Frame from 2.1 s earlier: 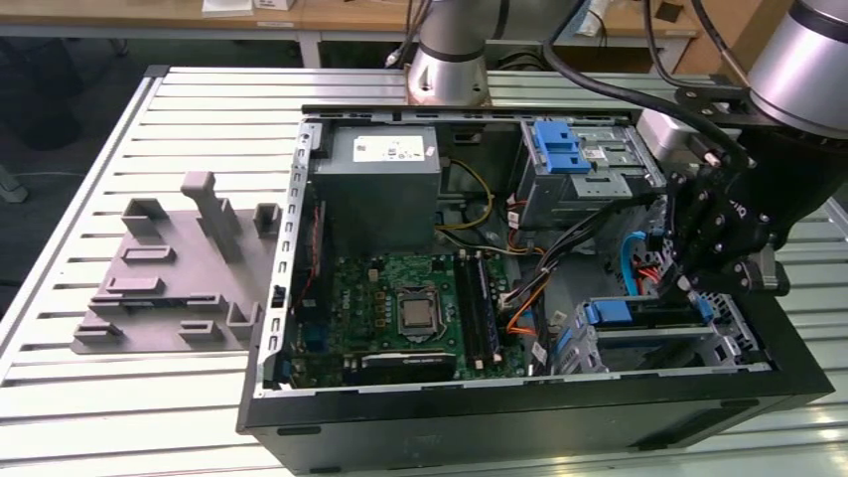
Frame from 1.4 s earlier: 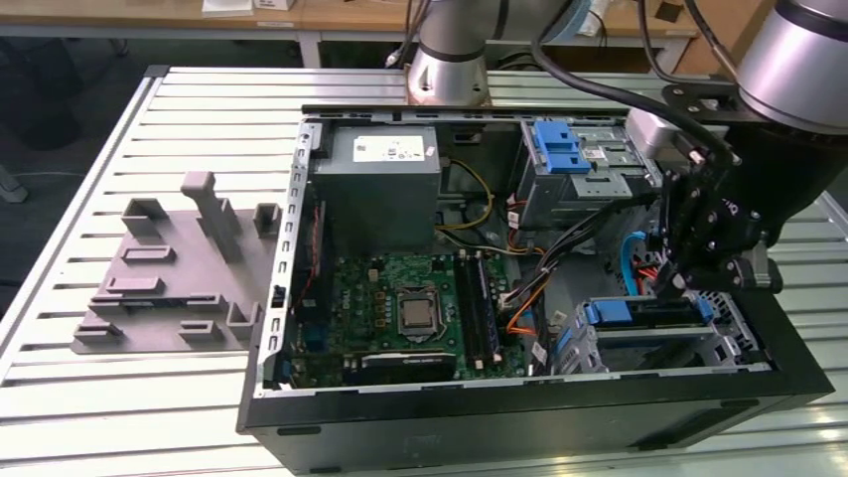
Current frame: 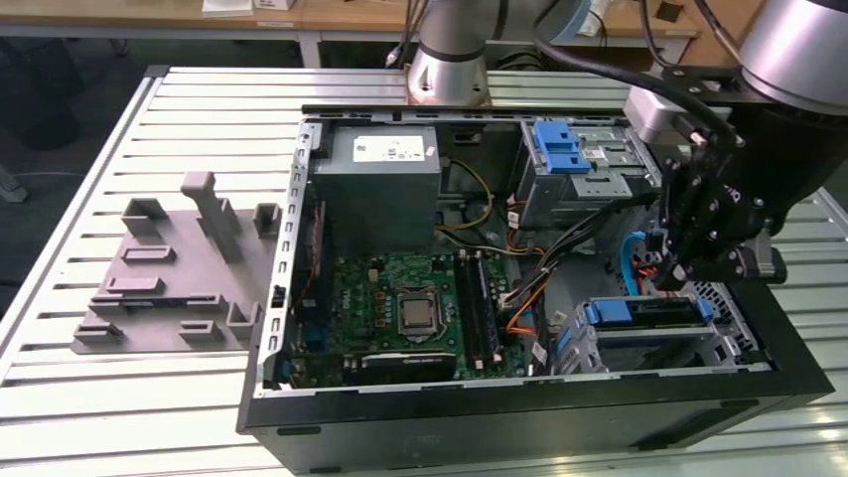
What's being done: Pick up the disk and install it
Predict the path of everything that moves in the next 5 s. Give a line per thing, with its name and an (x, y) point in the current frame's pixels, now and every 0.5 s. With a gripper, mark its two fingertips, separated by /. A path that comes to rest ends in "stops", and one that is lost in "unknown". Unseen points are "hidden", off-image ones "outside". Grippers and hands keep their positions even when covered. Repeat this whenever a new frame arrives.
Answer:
gripper: (666, 284)/(666, 284) (660, 282)/(660, 283) (663, 276)/(663, 277) (665, 272)/(665, 272) (661, 272)/(661, 272) (663, 267)/(663, 268) (664, 259)/(665, 259) (665, 251)/(665, 252) (663, 245)/(663, 245) (659, 238)/(660, 238) (657, 233)/(657, 234)

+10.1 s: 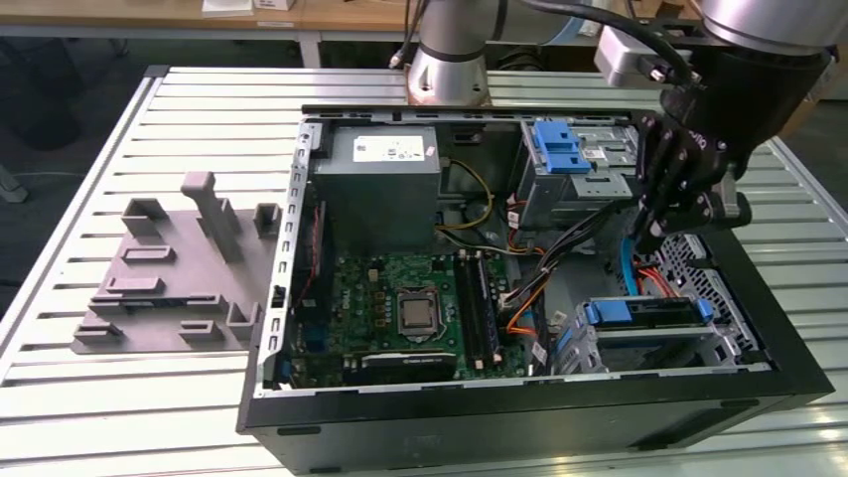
gripper: (642, 239)/(645, 244) (642, 241)/(644, 246) (640, 239)/(643, 245) (642, 245)/(645, 250) (642, 252)/(644, 258) (642, 253)/(644, 259) (642, 258)/(645, 264) (644, 268)/(647, 274) (645, 271)/(647, 277) stops

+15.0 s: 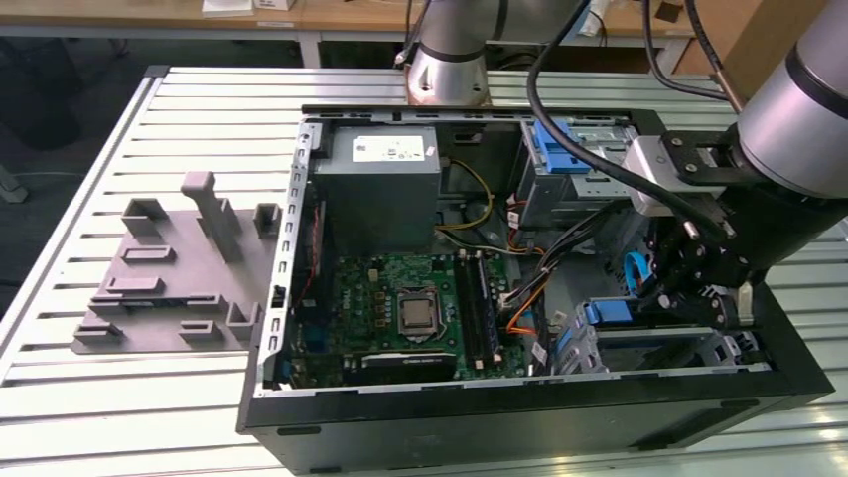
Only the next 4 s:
gripper: (650, 298)/(652, 305) (648, 295)/(653, 309) (649, 293)/(655, 307) (651, 291)/(656, 305) (653, 289)/(658, 303) (656, 285)/(661, 300) (658, 283)/(664, 296) (661, 289)/(661, 289) (661, 289)/(662, 289)

